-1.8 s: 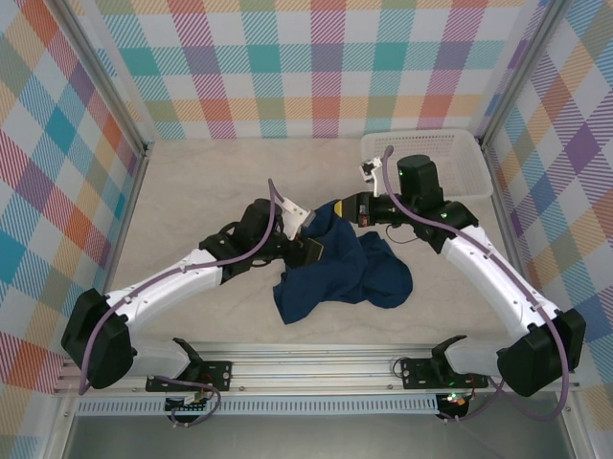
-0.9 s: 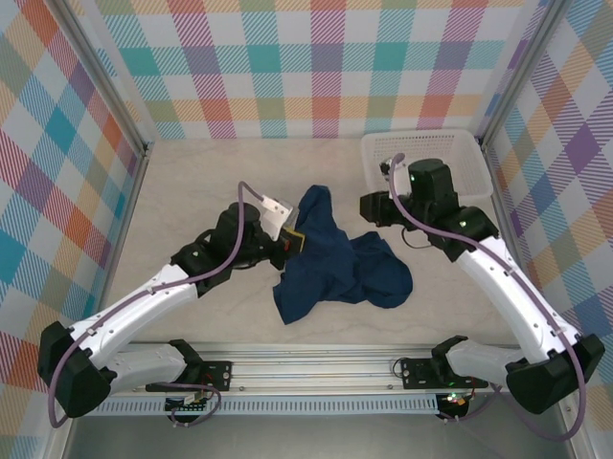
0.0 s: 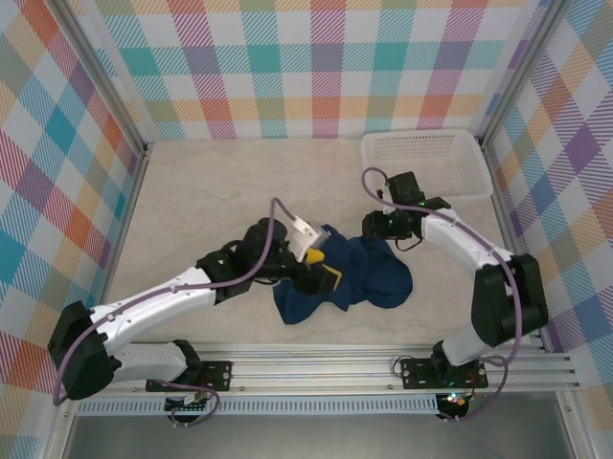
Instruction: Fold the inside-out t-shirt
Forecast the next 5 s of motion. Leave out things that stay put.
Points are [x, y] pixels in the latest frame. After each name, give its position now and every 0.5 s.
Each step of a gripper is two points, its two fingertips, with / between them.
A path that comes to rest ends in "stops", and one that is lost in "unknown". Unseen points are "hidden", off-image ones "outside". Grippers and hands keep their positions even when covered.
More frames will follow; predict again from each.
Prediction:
navy blue t-shirt: [341, 273] [341, 273] [341, 273] [319, 262] [297, 251] [275, 240] [275, 242] [275, 243] [277, 239] [292, 242] [305, 244]
white plastic basket: [426, 166] [426, 166] [431, 172] [431, 174] stops
robot's left gripper: [322, 257]/[339, 275] [279, 238]/[304, 237] [302, 247]/[303, 247] [285, 183]/[285, 183] [263, 163]/[264, 163] [283, 253]/[283, 253] [284, 263]/[284, 263] [283, 268]/[283, 268] [281, 256]/[282, 256] [280, 217]/[280, 217] [293, 277]/[300, 280]
robot's right gripper: [368, 229]/[383, 230] [360, 235]/[379, 236] [361, 229]/[363, 229] [356, 162]/[356, 162] [355, 132]/[355, 132] [365, 234]/[365, 234] [360, 248]/[361, 248] [300, 225]/[315, 225] [298, 197]/[298, 197] [325, 154]/[325, 154] [364, 245]/[374, 245]

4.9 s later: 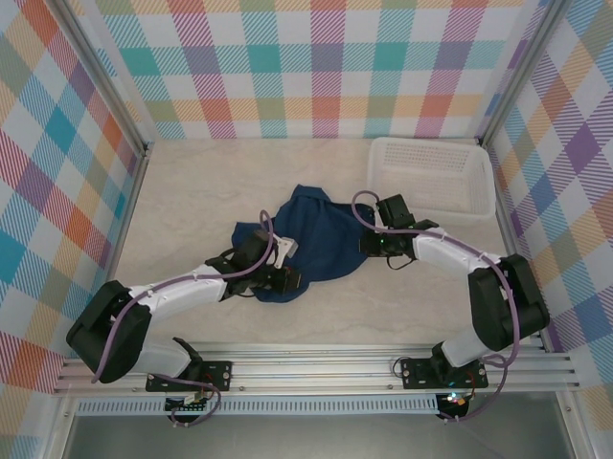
navy blue t-shirt: [305, 244] [306, 244] [307, 245] [309, 243] [311, 241] [312, 240] [311, 242] [311, 242] [314, 250] [321, 260] [322, 260]
robot's left gripper: [294, 278]/[298, 280] [274, 253]/[292, 256] [245, 263]/[266, 261] [250, 267]/[269, 263] [272, 255]/[272, 255] [280, 229]/[280, 229] [288, 233]/[289, 233] [288, 233]/[288, 233] [256, 227]/[267, 225] [285, 243]/[293, 245] [297, 250]/[306, 253]
robot's right gripper: [363, 246]/[369, 246] [335, 245]/[350, 242] [279, 267]/[295, 261] [288, 254]/[288, 254] [304, 232]/[304, 232] [326, 228]/[326, 228] [332, 242]/[343, 236] [311, 245]/[319, 238] [310, 241]/[310, 241] [312, 241]/[312, 241] [314, 238]/[314, 238]

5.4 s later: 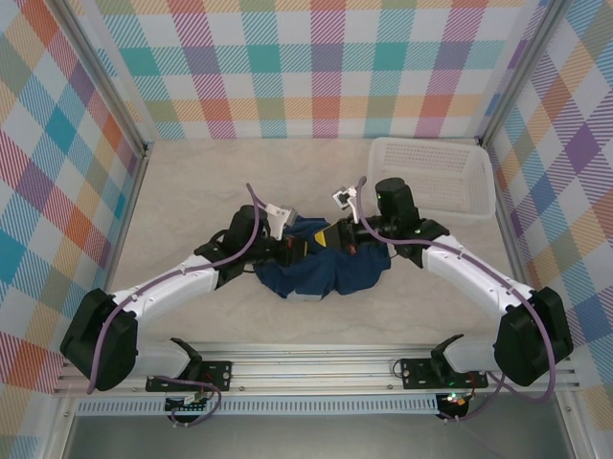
navy blue t-shirt: [322, 259] [321, 259] [319, 266] [318, 270] stops
robot's left gripper: [307, 246]/[307, 246] [301, 236]/[301, 236] [296, 234]/[296, 234] [294, 234]/[295, 234] [294, 235]/[294, 235] [292, 234]/[292, 234] [276, 219]/[288, 223] [285, 233]/[297, 240] [308, 241]/[309, 241] stops
robot's right gripper: [317, 237]/[317, 237] [330, 227]/[330, 227] [335, 223]/[344, 219] [316, 243]/[322, 233] [301, 244]/[306, 237] [303, 236]/[303, 236] [309, 221]/[309, 221] [309, 211]/[309, 211] [316, 208]/[316, 208] [324, 212]/[328, 211] [341, 245]/[347, 240]

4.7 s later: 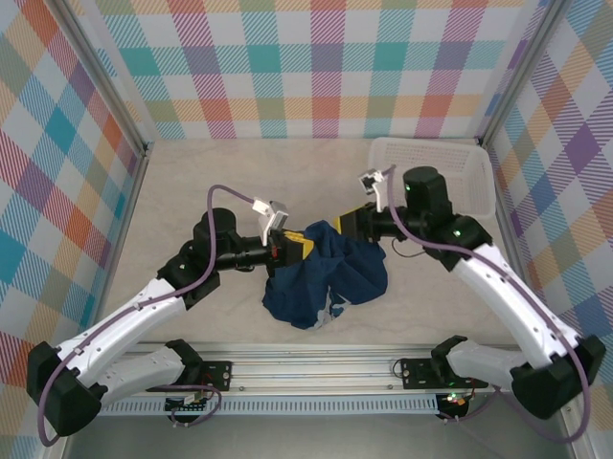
navy blue t-shirt: [321, 273] [321, 273] [321, 273] [321, 273] [321, 270] [321, 269] [320, 266] [317, 259] [314, 252] stops
robot's left gripper: [312, 244]/[312, 244] [312, 243]/[312, 243] [312, 243]/[312, 243] [308, 239]/[308, 239] [295, 228]/[305, 235] [298, 230]/[310, 237] [305, 220]/[305, 220] [291, 184]/[292, 184] [285, 165]/[285, 165] [282, 204]/[290, 205] [300, 224]/[305, 228]
robot's right gripper: [334, 222]/[341, 218] [331, 253]/[337, 249] [324, 249]/[330, 246] [328, 237]/[328, 237] [328, 218]/[328, 217] [325, 215]/[325, 215] [334, 207]/[334, 207] [328, 177]/[328, 177] [324, 159]/[324, 159] [325, 199]/[325, 199] [323, 197]/[324, 197]

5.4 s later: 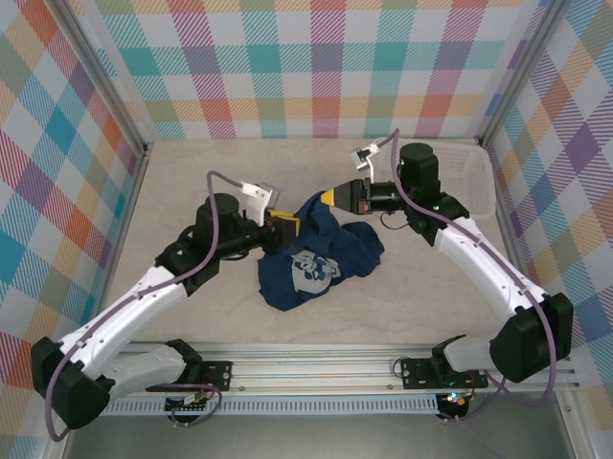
robot's left gripper: [293, 219]/[300, 222] [317, 234]/[323, 239] [313, 210]/[325, 219] [327, 216]/[327, 216] [310, 200]/[310, 200] [312, 201]/[313, 201] [293, 201]/[304, 198] [298, 221]/[308, 221] [297, 213]/[313, 214] [309, 202]/[309, 202] [305, 215]/[315, 214]
robot's right gripper: [324, 198]/[324, 198] [323, 198]/[323, 198] [324, 199]/[324, 199] [330, 195]/[330, 195] [324, 232]/[334, 224] [299, 229]/[310, 221] [324, 212]/[324, 212] [324, 219]/[324, 219] [322, 224]/[322, 224] [340, 215]/[340, 215] [334, 225]/[334, 225]

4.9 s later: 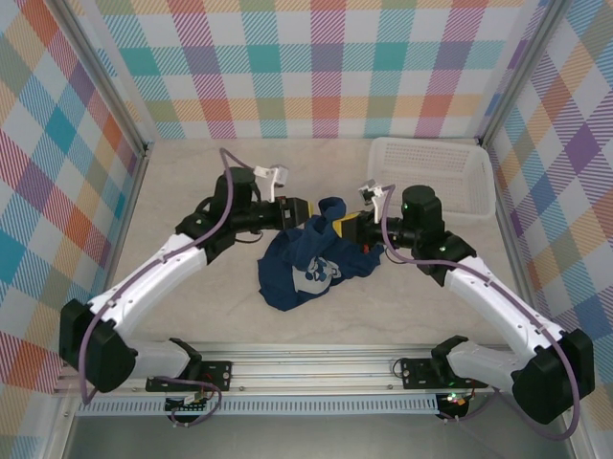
robot's left gripper: [305, 209]/[312, 209] [312, 224]/[320, 223] [316, 211]/[316, 211] [296, 203]/[296, 203] [294, 224]/[294, 224] [293, 224]/[293, 225] [284, 228]/[284, 228] [307, 253]/[307, 253] [309, 247]/[320, 255] [323, 251]/[325, 252] [314, 230]/[314, 231]
robot's right gripper: [335, 224]/[335, 224] [333, 224]/[333, 224] [337, 226]/[337, 226] [341, 234]/[343, 233] [337, 235]/[348, 227] [318, 225]/[328, 222] [340, 212]/[341, 212] [361, 225]/[361, 225] [366, 230]/[366, 230] [367, 230]/[367, 230] [366, 220]/[366, 220]

